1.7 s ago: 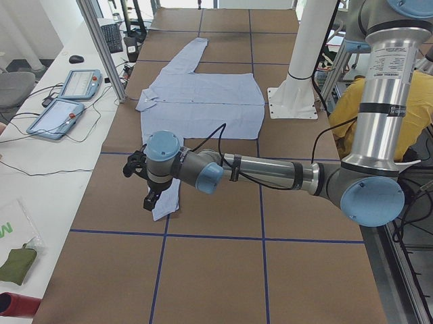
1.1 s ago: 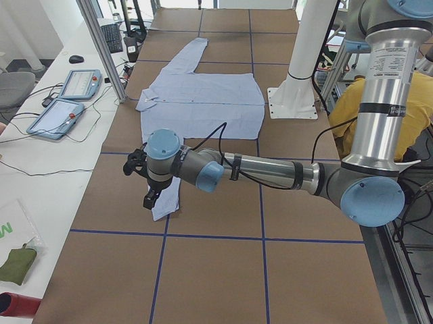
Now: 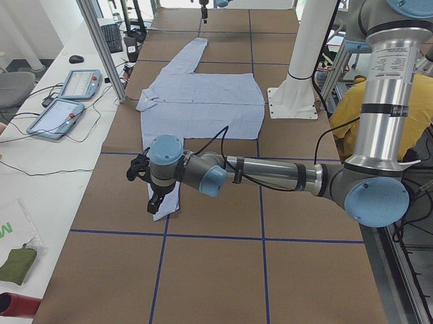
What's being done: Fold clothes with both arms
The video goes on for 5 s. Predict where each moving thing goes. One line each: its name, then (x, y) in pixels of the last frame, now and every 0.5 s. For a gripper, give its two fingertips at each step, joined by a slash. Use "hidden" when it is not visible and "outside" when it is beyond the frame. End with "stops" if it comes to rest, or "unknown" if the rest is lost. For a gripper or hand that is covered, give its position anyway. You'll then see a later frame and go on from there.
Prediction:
robot's right gripper: (206, 24)/(204, 20) (203, 32)/(205, 28) (202, 38)/(206, 34) (204, 40)/(209, 36) (205, 41)/(209, 38) (205, 41)/(207, 40) (204, 40)/(204, 40) (192, 40)/(192, 40) (183, 59)/(183, 59) (179, 83)/(179, 83) (179, 94)/(179, 94)

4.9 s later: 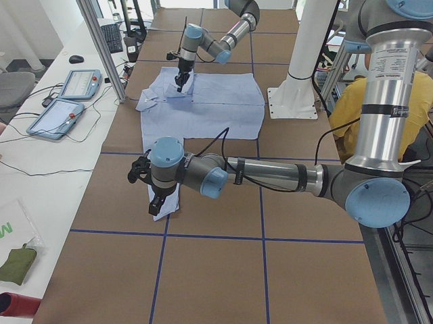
robot's left gripper: (157, 211)/(168, 190) (158, 211)/(169, 190) (158, 211)/(169, 190) (160, 201)/(172, 181) (169, 184)/(175, 165) (170, 184)/(173, 166) (169, 202)/(171, 185) (169, 213)/(171, 201) (171, 212)/(171, 208) (169, 208)/(169, 208) (157, 190)/(157, 190)
robot's right gripper: (179, 92)/(179, 92) (180, 99)/(180, 98) (180, 103)/(183, 101) (178, 103)/(186, 100) (182, 93)/(191, 91) (183, 62)/(192, 61) (181, 50)/(189, 48) (181, 49)/(188, 46) (181, 49)/(188, 46) (181, 49)/(188, 46) (179, 44)/(186, 41)

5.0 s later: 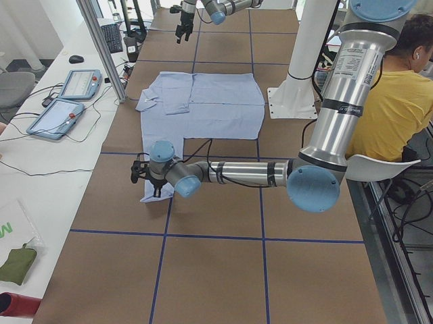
light blue shirt: (194, 115) (195, 113) (197, 110) (200, 107) stops
robot's left gripper: (157, 190)/(157, 189) (158, 141)/(158, 141) (183, 99)/(183, 99) (189, 77)/(189, 77) (194, 72)/(194, 72) (196, 74)/(194, 66) (201, 79)/(197, 64) (201, 92)/(200, 75) (196, 106)/(196, 89) (196, 112)/(196, 96) (196, 113)/(196, 97)
robot's right gripper: (179, 44)/(186, 41) (180, 36)/(186, 33) (181, 34)/(186, 30) (181, 33)/(186, 29) (180, 32)/(186, 29) (181, 33)/(186, 29) (188, 41)/(194, 38) (215, 59)/(222, 56) (240, 72)/(246, 68) (247, 75)/(253, 71) (247, 76)/(253, 72)

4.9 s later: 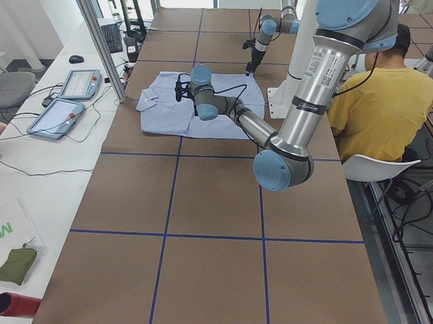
robot's left gripper: (196, 113)/(196, 97) (196, 113)/(196, 97) (196, 113)/(196, 97) (203, 119)/(202, 103) (234, 125)/(230, 110) (253, 132)/(246, 119) (257, 138)/(251, 125) (257, 140)/(251, 129) (254, 139)/(252, 134) (254, 134)/(254, 134) (258, 124)/(258, 124)
robot's right gripper: (247, 76)/(253, 72) (247, 77)/(252, 73) (248, 76)/(251, 75) (248, 73)/(248, 73) (247, 70)/(247, 70) stops

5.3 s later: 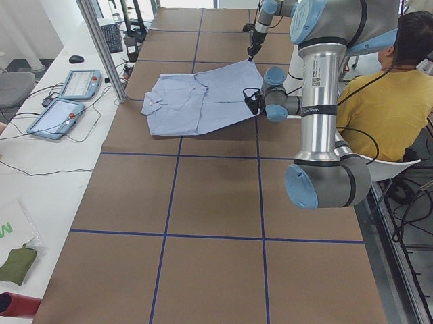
light blue shirt: (202, 100) (199, 100) (195, 101) (191, 102) (187, 102) (186, 103) (185, 103) (184, 104) (183, 105) stops
robot's left gripper: (261, 112)/(261, 112) (257, 100)/(257, 100) (232, 95)/(232, 95) (223, 92)/(223, 92) (217, 95)/(217, 95) (204, 101)/(204, 101) (186, 110)/(186, 110) (179, 121)/(179, 121) (175, 127)/(175, 127) (167, 134)/(167, 134) (164, 140)/(162, 138)
robot's right gripper: (250, 61)/(250, 61) (244, 54)/(244, 54) (227, 47)/(227, 47) (217, 41)/(217, 41) (213, 41)/(213, 41) (201, 47)/(202, 47) (190, 52)/(190, 52) (179, 62)/(179, 62) (172, 67)/(172, 67) (170, 71)/(171, 71) (166, 72)/(169, 73)

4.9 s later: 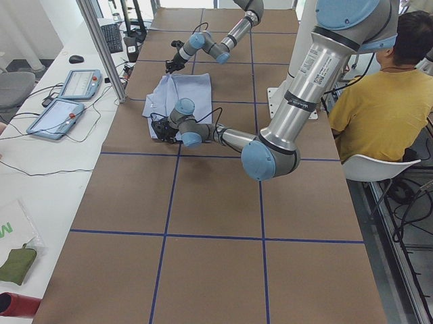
light blue shirt: (180, 107) (180, 107) (180, 107) (180, 107) (180, 107) (180, 107) (183, 105) (195, 96) (208, 91) (222, 88) (236, 85)
robot's left gripper: (164, 140)/(163, 139) (162, 141)/(158, 133) (155, 137)/(152, 130) (155, 137)/(152, 129) (155, 136)/(152, 128) (155, 136)/(152, 128) (155, 137)/(152, 129) (155, 136)/(152, 128) (156, 135)/(152, 127) (167, 126)/(163, 117) (204, 122)/(199, 113)
robot's right gripper: (167, 73)/(169, 73) (160, 68)/(170, 70) (169, 65)/(179, 67) (192, 68)/(201, 70) (200, 72)/(209, 73) (203, 74)/(211, 75) (207, 75)/(207, 75) (218, 68)/(218, 68) (254, 60)/(254, 60) (264, 57)/(268, 54) (218, 58)/(228, 58)

